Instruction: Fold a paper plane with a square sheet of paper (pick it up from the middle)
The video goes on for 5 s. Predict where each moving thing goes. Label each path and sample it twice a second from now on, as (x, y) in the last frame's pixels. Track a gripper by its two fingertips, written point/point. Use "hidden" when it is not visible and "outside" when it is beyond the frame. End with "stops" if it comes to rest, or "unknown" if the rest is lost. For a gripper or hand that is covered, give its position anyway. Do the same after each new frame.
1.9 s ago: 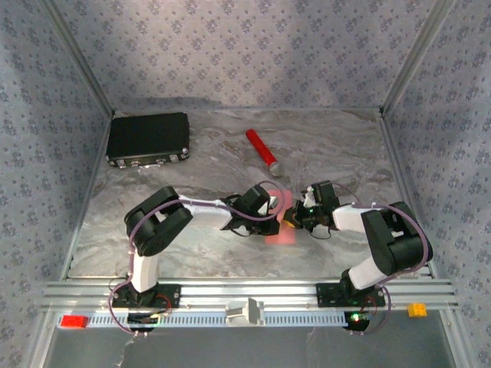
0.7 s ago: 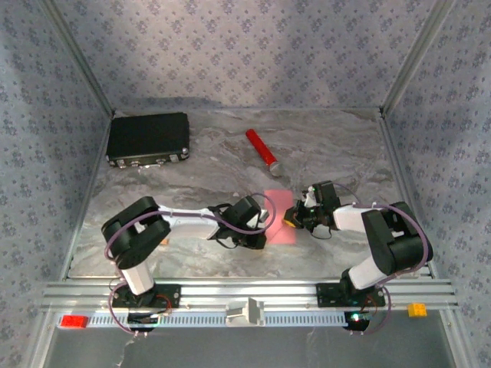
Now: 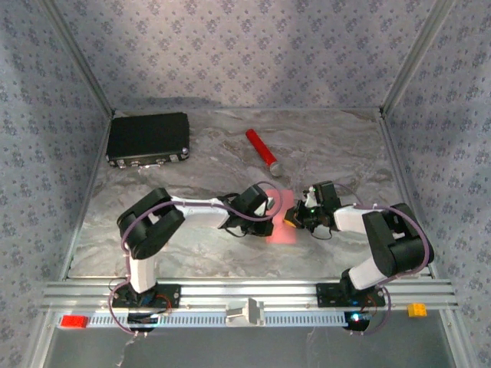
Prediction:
robot's left gripper: (270, 232)/(270, 232) (272, 233)/(272, 233) (272, 233)/(272, 233) (272, 233)/(272, 233) (272, 235)/(272, 235) (275, 218)/(276, 218) (272, 225)/(272, 225) stops
robot's right gripper: (284, 218)/(284, 219) (276, 223)/(276, 223) (278, 224)/(279, 224) (293, 214)/(293, 215) (298, 210)/(298, 210) (290, 225)/(297, 230) (289, 232)/(297, 238) (287, 235)/(295, 241) (285, 232)/(293, 238) (289, 235)/(297, 242) (283, 228)/(291, 235)

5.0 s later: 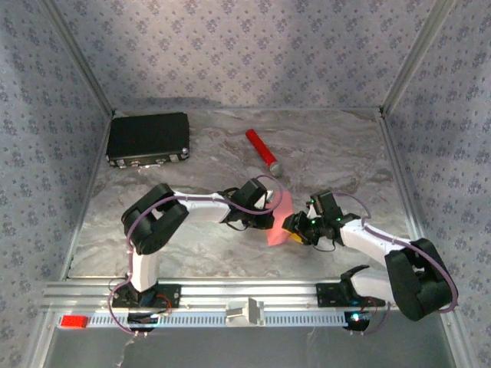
pink sheet of paper: (279, 218) (279, 218) (279, 218) (279, 218) (287, 213) (298, 207) (300, 208) (280, 217) (258, 222) stops
robot's left gripper: (272, 225)/(272, 225) (272, 225)/(272, 225) (272, 225)/(272, 225) (272, 225)/(272, 225) (271, 224)/(271, 225) (255, 205)/(259, 206) (217, 190)/(225, 189) (187, 204)/(197, 201) (185, 208)/(195, 205) (214, 216)/(222, 214) (233, 219)/(240, 216)
robot's right gripper: (283, 228)/(291, 235) (283, 217)/(290, 224) (286, 215)/(290, 219) (287, 216)/(289, 218) (288, 216)/(288, 217) (295, 207)/(295, 207) (308, 203)/(309, 204) (277, 212)/(278, 212) (242, 220)/(249, 219) (264, 213)/(269, 214) (265, 220)/(266, 221)

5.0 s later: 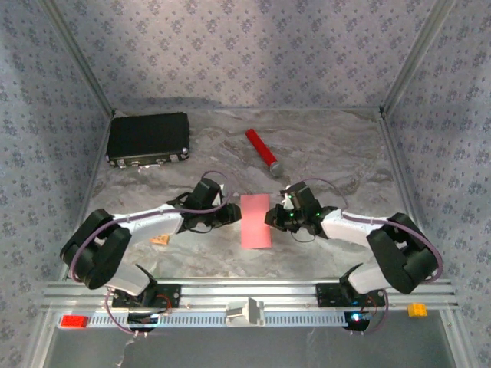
robot's left gripper: (233, 219)/(240, 216) (235, 219)/(243, 215) (243, 221)/(249, 218) (243, 225)/(250, 222) (242, 226)/(250, 223) (242, 227)/(249, 225) (244, 226)/(251, 224) (245, 226)/(253, 223) (244, 224)/(251, 221) (246, 222)/(252, 219) (248, 219)/(253, 215)

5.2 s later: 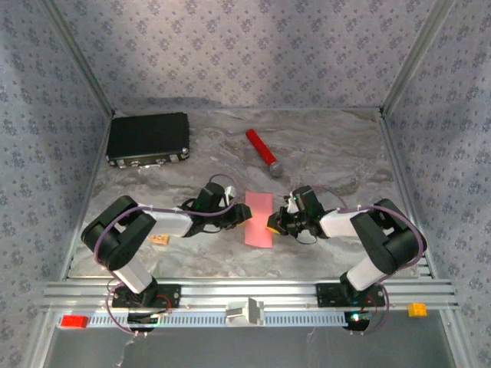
robot's left gripper: (248, 219)/(253, 216) (248, 222)/(250, 221) (249, 220)/(249, 220) (249, 219)/(249, 219) (249, 219)/(249, 219) (249, 219)/(249, 219) (249, 219)/(249, 219) (249, 219)/(249, 219) (243, 220)/(250, 214) (230, 217)/(239, 210) (234, 210)/(241, 206)
robot's right gripper: (266, 225)/(267, 226) (266, 224)/(267, 225) (268, 211)/(277, 215) (252, 231)/(266, 221) (246, 247)/(255, 231) (248, 239)/(253, 230) (249, 237)/(253, 231) (251, 236)/(253, 233) (254, 234)/(254, 233) stops

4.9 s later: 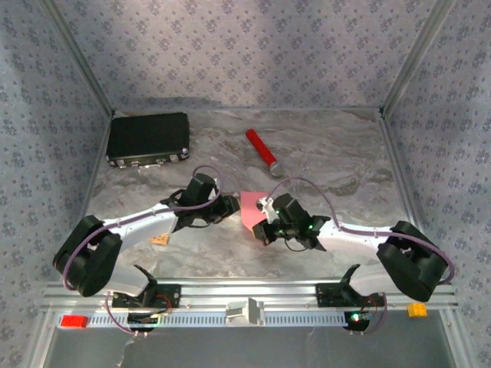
robot's left gripper: (232, 213)/(239, 208) (247, 203)/(252, 200) (253, 210)/(256, 209) stops

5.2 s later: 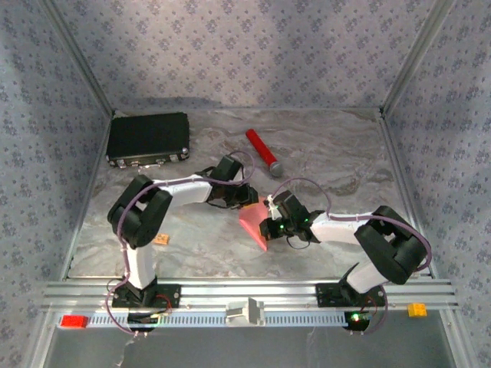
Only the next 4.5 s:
robot's left gripper: (254, 204)/(258, 202) (248, 216)/(250, 215) (256, 222)/(258, 221) (256, 226)/(256, 226) stops
robot's right gripper: (261, 229)/(261, 229) (262, 229)/(262, 229) (263, 228)/(263, 228) (263, 228)/(263, 228) (263, 228)/(263, 228) (263, 228)/(263, 228) (261, 228)/(265, 228) (264, 221)/(268, 221) (254, 237)/(255, 237) (256, 241)/(257, 241)

